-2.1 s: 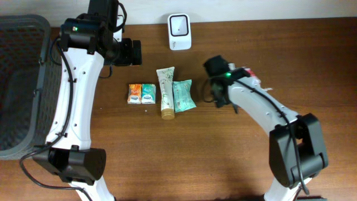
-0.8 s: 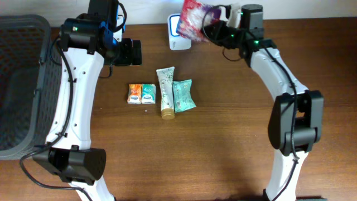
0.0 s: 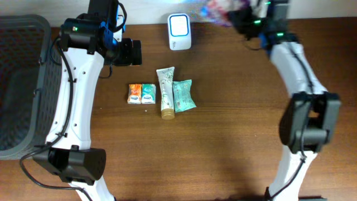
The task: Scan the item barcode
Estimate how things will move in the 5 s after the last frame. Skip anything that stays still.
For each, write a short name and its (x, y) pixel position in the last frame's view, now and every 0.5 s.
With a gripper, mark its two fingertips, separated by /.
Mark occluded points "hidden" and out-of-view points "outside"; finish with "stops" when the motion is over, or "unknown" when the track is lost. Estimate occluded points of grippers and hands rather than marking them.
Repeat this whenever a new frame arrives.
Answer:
red and purple floral packet: (222, 9) (282, 55) (296, 66) stops
mint green wipes pouch: (184, 95) (184, 95) (184, 95) (184, 95) (183, 92) (184, 74) (191, 45) (196, 63) (185, 61) (240, 83) (225, 94)
robot's right gripper: (232, 15)/(232, 15) (295, 36)/(299, 55) (255, 41)/(271, 54) (187, 89)/(202, 88) (181, 91)/(188, 90) (189, 60)/(189, 60) (194, 39)/(194, 39) (197, 55)/(197, 55) (187, 52)/(187, 52) (240, 75)/(240, 75) (218, 89)/(225, 87)

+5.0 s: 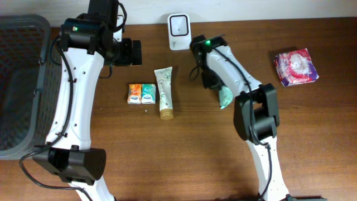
mint green wipes pouch: (225, 94) hidden hidden hidden (239, 93) (253, 84) (268, 74) (285, 73) (304, 87) (312, 92) (312, 92)
robot's right gripper: (218, 89)/(225, 87) (237, 82)/(237, 82) (207, 95)/(222, 88) (236, 99)/(248, 99) (215, 50)/(215, 50) (177, 23)/(178, 22) (251, 33)/(251, 33) (303, 70)/(303, 70) (310, 85)/(314, 91) (321, 58)/(328, 70) (177, 74)/(198, 74)

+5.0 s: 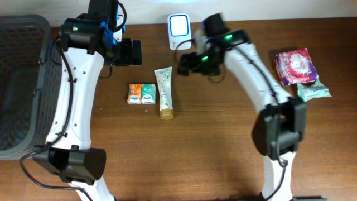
white tube with gold cap: (165, 93) (188, 95) (210, 97) (210, 97) (208, 97) (212, 99) (214, 100) (212, 98) (220, 98) (225, 99) (224, 101)
robot's right gripper: (177, 74)/(198, 74) (161, 91)/(170, 92) (210, 87)/(222, 88) (206, 85)/(228, 88) (206, 96)/(213, 99) (220, 88)/(232, 89) (203, 93)/(214, 90) (214, 97)/(214, 97) (225, 93)/(225, 93) (225, 89)/(247, 95) (224, 97)/(226, 98)

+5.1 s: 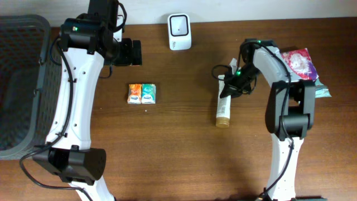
white tube with gold cap: (224, 101) (221, 99) (206, 83) (183, 67) (188, 68) (226, 91) (213, 90) (200, 59) (186, 29) (198, 29) (260, 69)
robot's right gripper: (222, 98)/(223, 98) (217, 92)/(229, 94) (202, 81)/(203, 81) (175, 64)/(175, 64) (175, 65)/(175, 65) (229, 94)/(236, 93) (207, 97)/(215, 96) (214, 95)/(219, 94) (187, 25)/(187, 25) (184, 16)/(184, 16) (301, 56)/(301, 56)

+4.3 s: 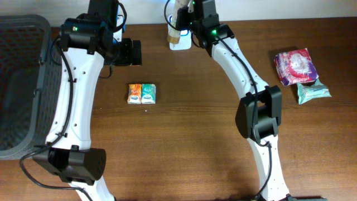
white tube with gold cap: (177, 16) (239, 56) (301, 96) (323, 109) stops
small teal tissue pack: (148, 94) (148, 94) (148, 94) (148, 94) (148, 94) (148, 94) (148, 94) (166, 98) (191, 106) (194, 108) (187, 108)
robot's left gripper: (106, 60)/(137, 58) (106, 60)/(137, 58) (106, 60)/(137, 58) (106, 60)/(137, 58) (106, 60)/(137, 58) (113, 61)/(144, 59) (146, 86)/(146, 86) (157, 97)/(157, 97) (135, 76)/(161, 75) (115, 75)/(141, 71) (115, 75)/(141, 71)
robot's right gripper: (180, 13)/(180, 13) (257, 26)/(257, 26) (329, 96)/(329, 96) (321, 52)/(333, 68) (186, 59)/(210, 64) (228, 55)/(253, 63) (229, 55)/(253, 63) (229, 55)/(253, 63) (229, 55)/(253, 63) (199, 94)/(222, 95) (189, 109)/(197, 110)

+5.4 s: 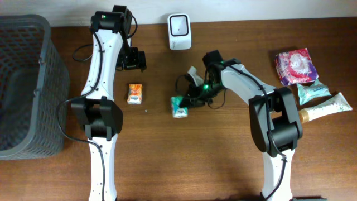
small teal tissue pack: (179, 107) (183, 84) (187, 62) (187, 74) (230, 94) hidden hidden hidden (276, 80) (283, 95) hidden
robot's right gripper: (180, 106)/(180, 106) (185, 66)/(185, 66) (189, 63)/(189, 63) (191, 76)/(191, 76) (231, 91)/(231, 91) (202, 25)/(202, 25) (181, 21)/(181, 21) (218, 21)/(218, 21) (284, 80)/(290, 80) (232, 67)/(252, 73) (203, 63)/(226, 66)

